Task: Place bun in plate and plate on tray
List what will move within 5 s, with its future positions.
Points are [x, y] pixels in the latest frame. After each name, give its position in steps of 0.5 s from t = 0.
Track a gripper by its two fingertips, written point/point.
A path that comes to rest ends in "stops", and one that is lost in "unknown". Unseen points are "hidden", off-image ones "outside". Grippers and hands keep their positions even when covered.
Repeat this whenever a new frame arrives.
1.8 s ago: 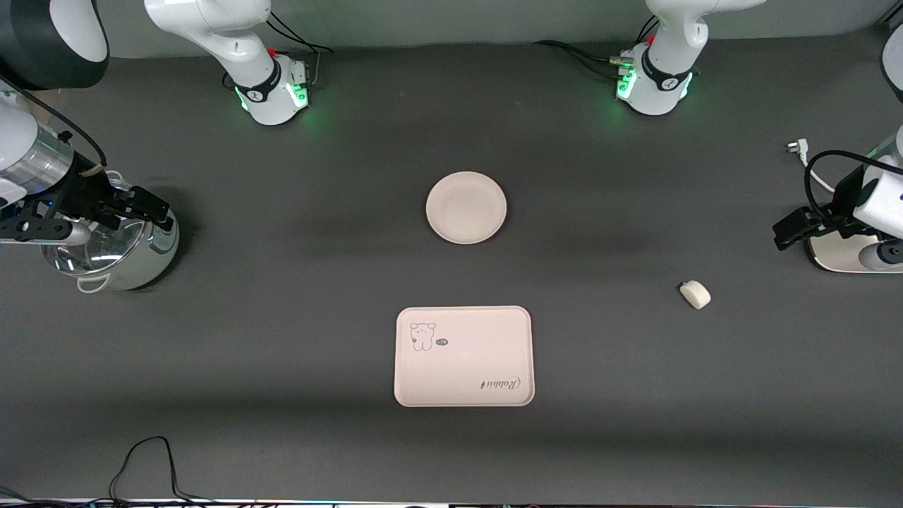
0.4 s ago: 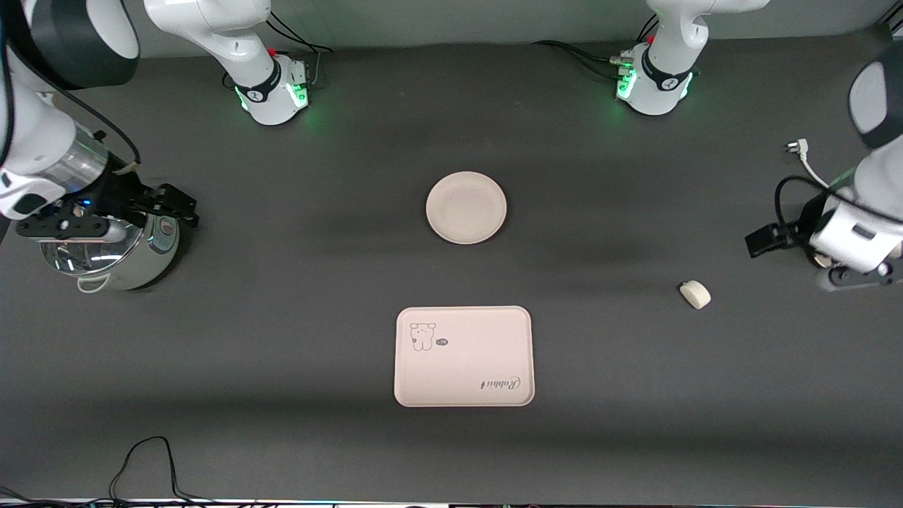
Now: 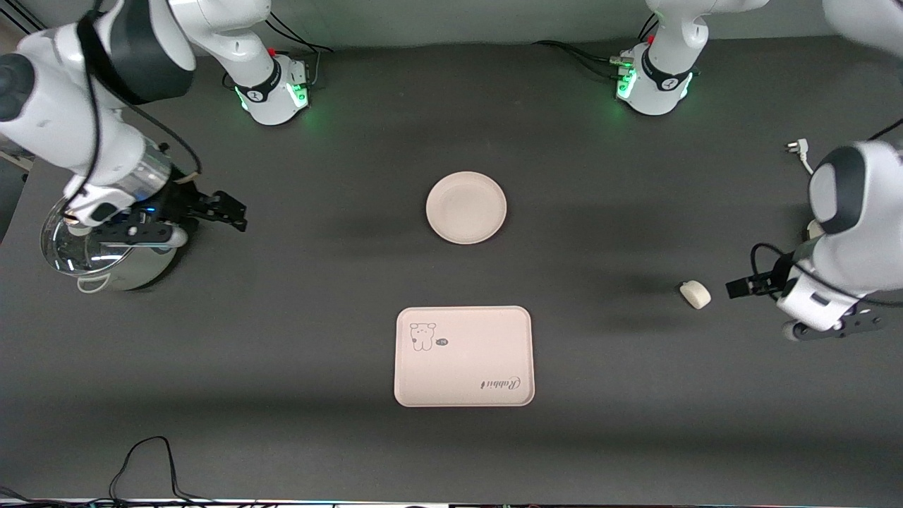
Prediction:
small white bun: [694, 294] [694, 294] [694, 294] [694, 294] [696, 294] [720, 285] [761, 226] [684, 193] hidden hidden hidden
robot's left gripper: [734, 292]/[782, 283] [707, 305]/[748, 296] [682, 297]/[718, 288] [680, 293]/[714, 283] [687, 290]/[702, 287] [707, 281]/[721, 277] [773, 205]/[793, 199] [680, 182]/[701, 177] [525, 197]/[542, 190] [470, 210]/[484, 203] [467, 211]/[483, 203]
robot's right gripper: [198, 227]/[243, 227] [242, 228]/[285, 228] [283, 219]/[325, 219] [303, 231]/[344, 229] [336, 231]/[375, 228] [354, 233]/[392, 229] [356, 233]/[394, 229] [363, 234]/[400, 230] [369, 237]/[405, 232] stops

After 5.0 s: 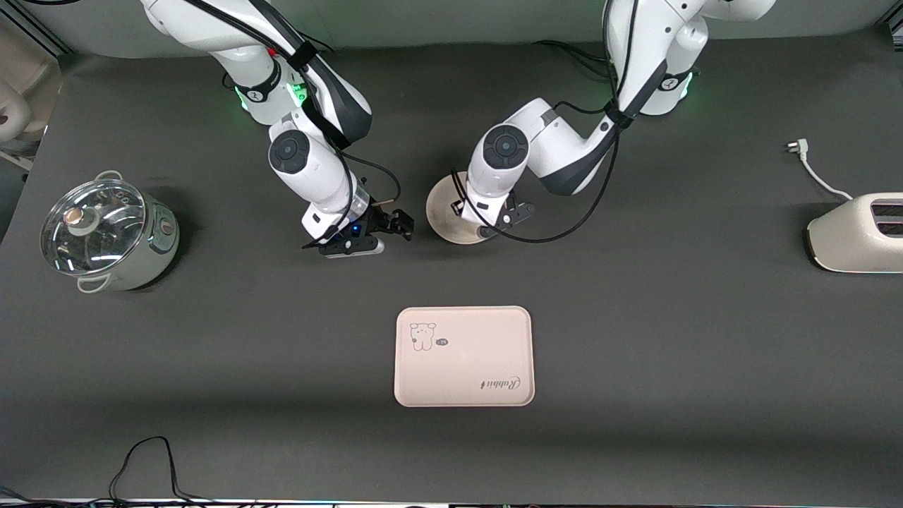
small white bun: hidden [467, 223] [467, 223] [467, 223] [465, 224] [464, 227] [470, 239] [479, 260] [473, 317] [468, 362] [469, 365]
round cream plate: [466, 207] [466, 207] [466, 207] [465, 207] [464, 207] [463, 210] [468, 222] [478, 240] [475, 296] [469, 341] [469, 345]
robot's left gripper: [467, 211]/[483, 202] [472, 218]/[504, 198] [647, 230]/[691, 210] [756, 243]/[805, 229] [763, 244]/[816, 232] [767, 227]/[825, 218] [793, 210]/[859, 202] [779, 199]/[845, 194] [781, 198]/[848, 192] [785, 198]/[851, 192] [780, 208]/[845, 202]
robot's right gripper: [373, 241]/[409, 237] [377, 239]/[413, 235] [397, 228]/[430, 223] [404, 217]/[436, 211] [418, 212]/[433, 209] [426, 213]/[427, 213] [425, 224]/[426, 224] [437, 235]/[439, 235] [429, 297]/[431, 297] [424, 342]/[426, 342] [429, 339]/[430, 339]

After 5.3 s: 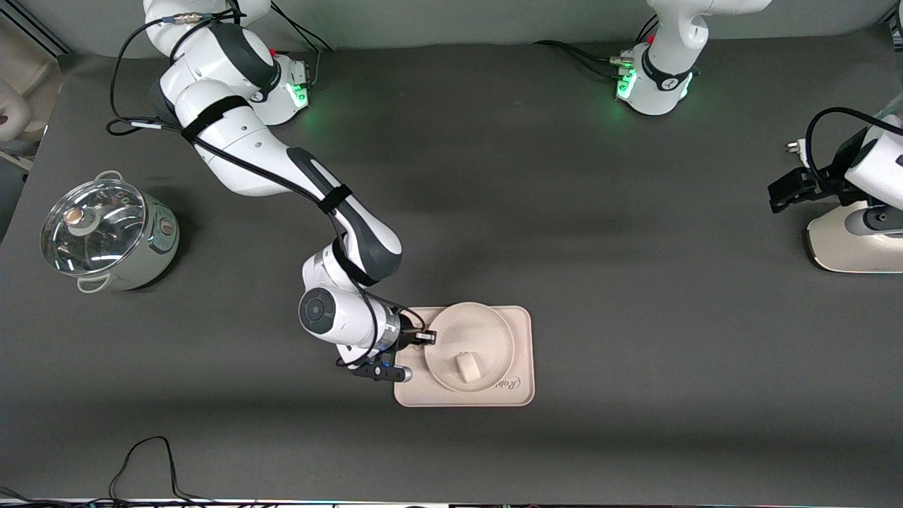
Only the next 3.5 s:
robot's right gripper: [427, 341]/[430, 341] [408, 354]/[436, 357] [326, 377]/[366, 379] [254, 311]/[302, 311] [134, 247]/[185, 248] [133, 216]/[184, 216] [128, 211]/[183, 209] [101, 210]/[157, 205]

